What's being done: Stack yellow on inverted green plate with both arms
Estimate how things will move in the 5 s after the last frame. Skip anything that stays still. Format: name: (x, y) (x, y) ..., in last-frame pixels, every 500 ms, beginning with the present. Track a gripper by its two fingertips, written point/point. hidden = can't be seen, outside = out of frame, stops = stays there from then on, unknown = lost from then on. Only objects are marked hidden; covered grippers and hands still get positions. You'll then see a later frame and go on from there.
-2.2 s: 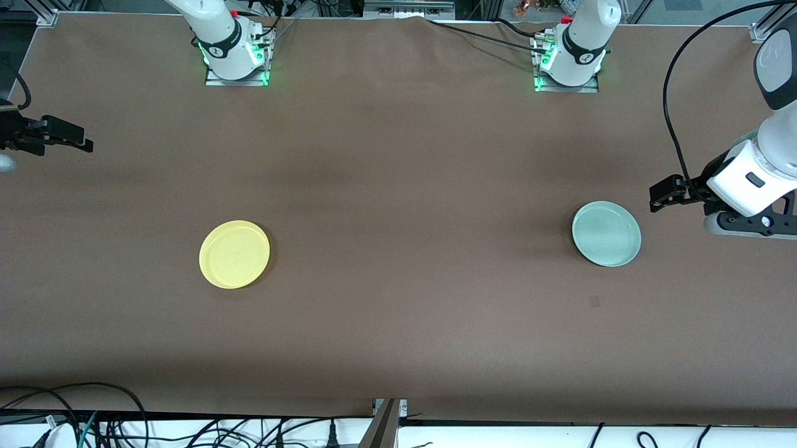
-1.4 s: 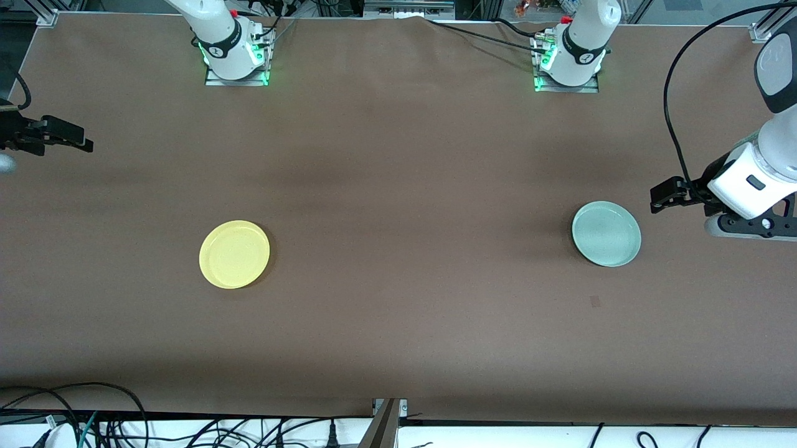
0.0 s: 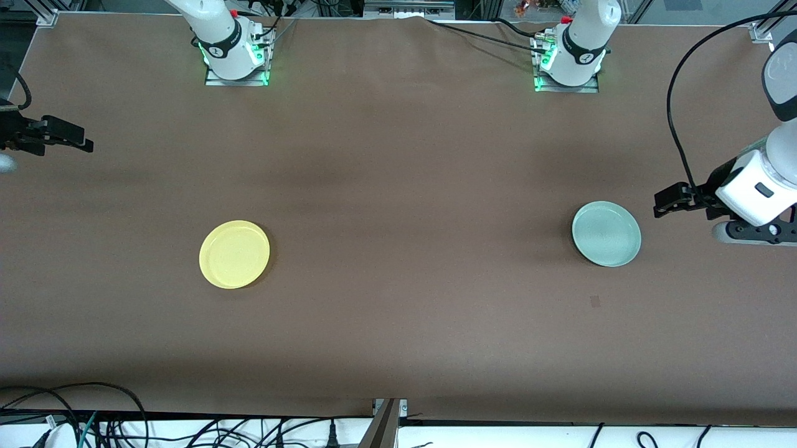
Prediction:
green plate: (606, 234) (606, 234) (606, 234) (606, 234) (606, 234) (606, 234) (606, 234) (605, 234) (603, 234) (597, 249) (586, 265)
robot's left gripper: (657, 212)/(705, 215) (672, 217)/(715, 216) (662, 231)/(697, 232) (639, 243)/(669, 245) (633, 241)/(658, 244) (626, 234)/(649, 239) (627, 234)/(642, 237) (627, 235)/(641, 238) (633, 237)/(634, 237) (637, 247)/(638, 247) (622, 272)/(623, 273)

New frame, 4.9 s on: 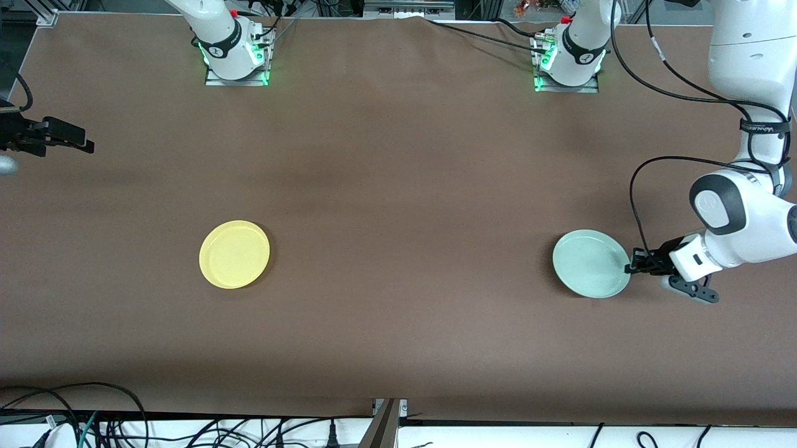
green plate: (592, 263) (548, 278) (489, 290) (477, 300) (468, 308) (460, 301) (449, 289) (437, 277) (427, 264) (422, 258) (433, 270)
robot's left gripper: (626, 270)/(627, 270) (584, 285)/(585, 285) (524, 290)/(525, 290) (512, 310)/(513, 310) (478, 307)/(479, 308) (466, 298)/(466, 299) (449, 281)/(450, 281) (436, 264)/(437, 264) (417, 240)/(417, 240) (409, 229)/(409, 229) (394, 215)/(406, 219)

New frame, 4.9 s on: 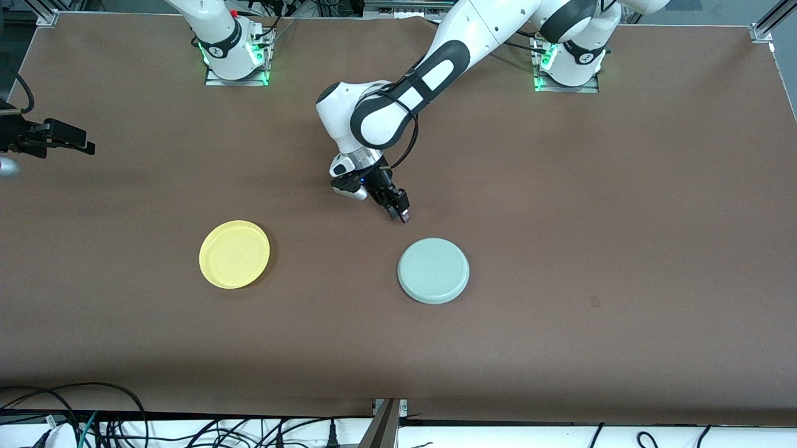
yellow plate: (234, 254) (234, 254) (234, 254) (234, 254) (234, 254) (240, 259) (280, 270) (386, 268) (435, 266) stops
robot's left gripper: (397, 216)/(406, 220) (388, 216)/(414, 222) (435, 240)/(476, 247) (566, 248)/(615, 250) (646, 216)/(694, 216) (654, 203)/(701, 201) (652, 204)/(699, 202) (654, 206)/(701, 204) stops
robot's right gripper: (47, 153)/(91, 150) (60, 168)/(102, 165) (93, 219)/(132, 220) (160, 250)/(191, 253) (192, 250)/(210, 252) (205, 254)/(206, 254) (244, 263)/(244, 263) (351, 259)/(352, 260) (402, 255)/(402, 255) (405, 248)/(406, 248) (398, 248)/(412, 252)

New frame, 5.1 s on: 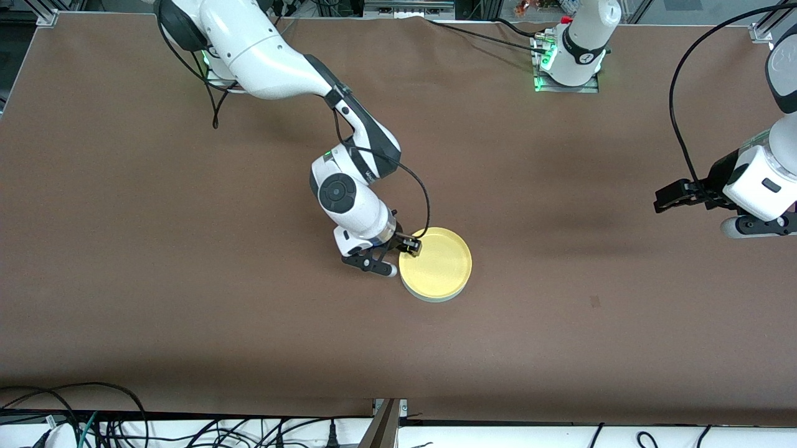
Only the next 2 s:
robot's right gripper: (395, 250)/(413, 255) (279, 253)/(317, 262) (125, 215)/(173, 215) (58, 185)/(108, 180) (55, 172)/(102, 168)

